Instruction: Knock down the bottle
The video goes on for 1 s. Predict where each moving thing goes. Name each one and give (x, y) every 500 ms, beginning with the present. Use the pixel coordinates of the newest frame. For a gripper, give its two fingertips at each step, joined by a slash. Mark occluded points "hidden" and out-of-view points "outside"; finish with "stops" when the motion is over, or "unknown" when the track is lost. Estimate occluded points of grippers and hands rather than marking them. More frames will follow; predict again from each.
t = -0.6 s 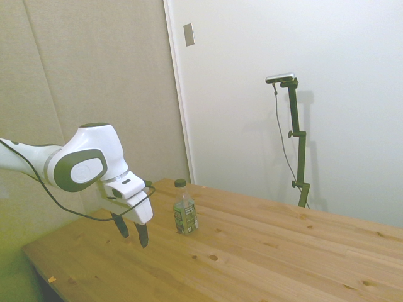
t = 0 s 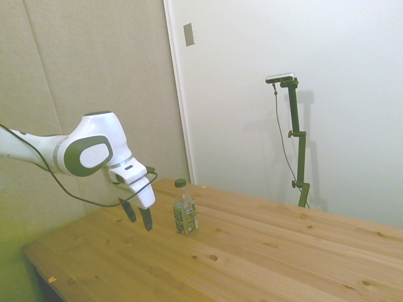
gripper: (148, 227)/(134, 219) (158, 206)/(149, 201) (168, 194)/(165, 193)

